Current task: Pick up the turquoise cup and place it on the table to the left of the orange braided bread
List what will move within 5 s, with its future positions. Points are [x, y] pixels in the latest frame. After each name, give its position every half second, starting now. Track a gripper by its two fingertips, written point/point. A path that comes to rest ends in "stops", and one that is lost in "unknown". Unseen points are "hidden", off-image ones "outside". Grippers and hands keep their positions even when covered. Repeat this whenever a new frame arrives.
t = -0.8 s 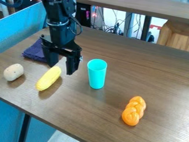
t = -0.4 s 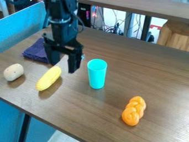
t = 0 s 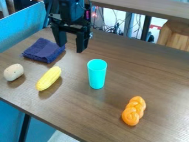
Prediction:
turquoise cup: [97, 74] [97, 74] [97, 74] [97, 74] [98, 76] [92, 77] [79, 89] [74, 108] [79, 107] [75, 108] [74, 108]
black robot gripper: [61, 46]/[79, 52] [69, 54]/[86, 60] [76, 63]/[93, 68] [80, 70]/[95, 75] [86, 73]/[94, 76] [82, 74]/[87, 76] [68, 84]/[73, 88] [63, 102]/[68, 106] [67, 101]/[73, 105] [60, 94]/[69, 101] [55, 90]/[67, 99]

